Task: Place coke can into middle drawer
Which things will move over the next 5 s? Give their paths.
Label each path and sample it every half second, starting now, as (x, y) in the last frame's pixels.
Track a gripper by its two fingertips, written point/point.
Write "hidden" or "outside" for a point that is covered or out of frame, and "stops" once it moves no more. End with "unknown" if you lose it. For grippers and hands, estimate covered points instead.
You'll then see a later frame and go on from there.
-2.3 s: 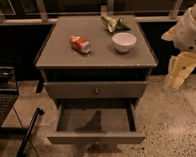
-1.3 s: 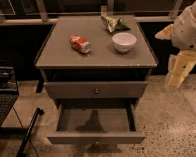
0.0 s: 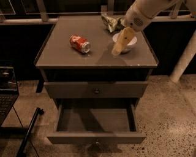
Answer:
robot gripper: (115, 54)/(120, 25) (99, 49)/(107, 24) (92, 49)/(101, 25) (83, 50)/(93, 28) (76, 48)/(87, 30) (72, 51)/(84, 33) (71, 53)/(82, 35) (71, 53)/(81, 37) (72, 52)/(80, 41) (73, 50)/(79, 42) (73, 50)/(79, 42)

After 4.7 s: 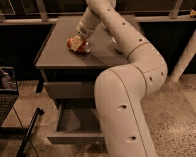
red coke can: (79, 46) (81, 45) (87, 42) (93, 45) (94, 59) (96, 61) (102, 68) (107, 84) (107, 94) (109, 103) (109, 110)
robot gripper: (73, 50)/(79, 42) (75, 49)/(80, 41) (81, 46)/(85, 38) (87, 49)/(90, 41) (88, 62)/(91, 54) (90, 64)/(93, 56) (94, 71)/(98, 64) (98, 85)/(103, 80) (100, 95)/(104, 90) (102, 103)/(105, 99) (103, 110)/(106, 106)

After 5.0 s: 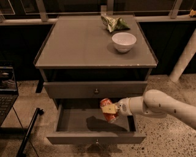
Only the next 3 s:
red coke can: (109, 110) (108, 115) (107, 118) (108, 119) (109, 120) stops
robot gripper: (103, 110)/(106, 106) (102, 114)/(106, 111) (101, 117)/(106, 114) (102, 117)/(107, 115) (103, 118)/(108, 116) (103, 119)/(110, 116) (102, 120)/(111, 116)

